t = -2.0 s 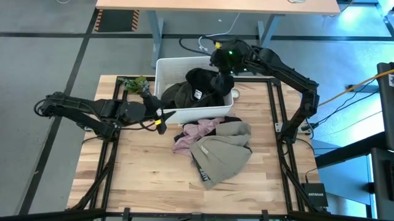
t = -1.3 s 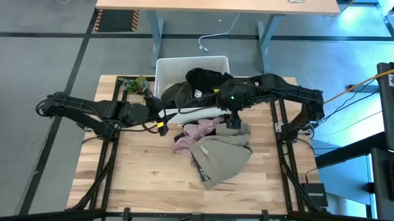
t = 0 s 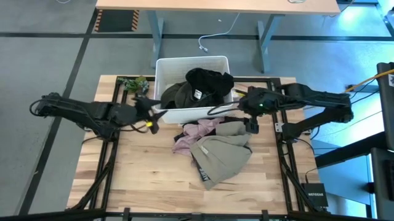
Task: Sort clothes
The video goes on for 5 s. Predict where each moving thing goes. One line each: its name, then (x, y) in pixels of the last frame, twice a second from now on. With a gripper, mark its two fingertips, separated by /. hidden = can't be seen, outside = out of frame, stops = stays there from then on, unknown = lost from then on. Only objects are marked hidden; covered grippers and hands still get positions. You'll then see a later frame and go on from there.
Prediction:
beige shorts: (221, 153) (221, 153) (221, 153) (221, 153) (221, 153) (219, 158) (219, 159) (216, 152) (210, 136) (204, 103) (199, 45)
robot's right gripper: (236, 120)/(238, 107) (233, 126)/(234, 114) (232, 134)/(232, 123) (231, 149)/(230, 137) (227, 154)/(226, 141) (220, 160)/(218, 148) (222, 154)/(221, 152) (219, 151)/(219, 150) (215, 135)/(215, 133) (210, 87)/(210, 85) (219, 17)/(221, 15)

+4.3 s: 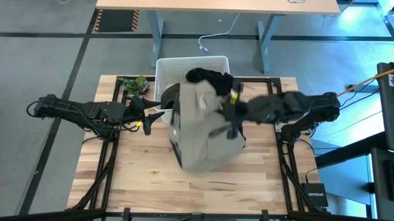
beige shorts: (206, 126) (201, 69) (200, 61) (199, 75) (197, 80) (195, 85) stops
robot's right gripper: (211, 107)/(212, 105) (214, 39)/(215, 37) (201, 41)/(202, 40) (197, 79)/(198, 76) (203, 73)/(206, 62) (202, 78)/(205, 68) (203, 99)/(205, 90) (201, 90)/(203, 79) (218, 128)/(216, 116) (221, 149)/(219, 137) (219, 149)/(217, 138)

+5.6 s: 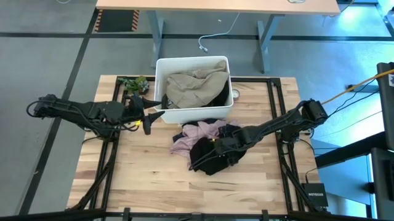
black garment: (217, 150) (213, 125) (209, 100) (206, 72) (204, 79) (200, 86) stops
pink shirt: (206, 142) (206, 143) (207, 143) (208, 143) (208, 143) (208, 143) (208, 143) (208, 143) (207, 145) (206, 148) (210, 150)
robot's right gripper: (221, 147)/(220, 145) (220, 140)/(220, 138) (218, 104)/(218, 102) (224, 44)/(225, 42) (204, 55)/(205, 53) (202, 77)/(206, 69) (220, 108)/(221, 98) (217, 140)/(215, 131) (214, 145)/(212, 132) (212, 146)/(211, 138) (216, 144)/(216, 142)

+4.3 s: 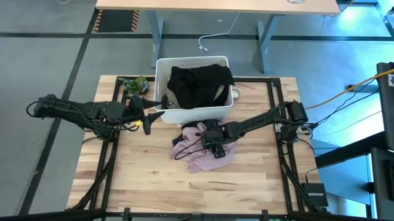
pink shirt: (205, 147) (209, 149) (205, 143) (198, 100) (195, 74) (194, 77) stops
robot's right gripper: (212, 147)/(210, 136) (213, 143)/(213, 142) (216, 142)/(216, 140) (213, 101)/(214, 99) (212, 60)/(213, 59) (200, 88)/(201, 87) (200, 87)/(203, 81) (205, 77)/(210, 68) (213, 72)/(218, 63) (209, 97)/(212, 85) (209, 134)/(208, 122)

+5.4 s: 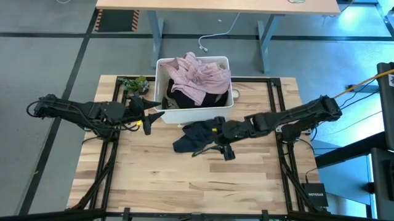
navy blue garment: (199, 136) (199, 136) (198, 136) (198, 137) (199, 137) (200, 128) (201, 117) (203, 103) (204, 85) stops
robot's right gripper: (210, 148)/(208, 137) (208, 154)/(205, 144) (204, 139)/(203, 130) (205, 139)/(204, 133) (205, 136)/(205, 135) (207, 127)/(207, 126) (208, 101)/(208, 101) (208, 85)/(208, 84) (213, 65)/(214, 65) (210, 71)/(212, 68) (208, 73)/(214, 65)

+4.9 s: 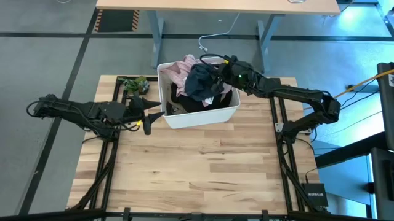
robot's left gripper: (161, 104)/(164, 112) (161, 104)/(164, 112) (161, 104)/(164, 112) (161, 104)/(164, 112) (161, 104)/(164, 112) (161, 104)/(164, 112) (163, 107)/(165, 116) (169, 113)/(170, 122) (168, 112)/(169, 121) (168, 111)/(169, 120) (164, 110)/(165, 120)
robot's right gripper: (208, 73)/(213, 66) (212, 70)/(219, 60) (216, 70)/(223, 60) (217, 70)/(224, 60) (215, 73)/(221, 62) (211, 103)/(213, 91) (214, 128)/(213, 115) (214, 135)/(213, 123) (218, 131)/(217, 119) (219, 131)/(219, 119) (225, 129)/(225, 117)

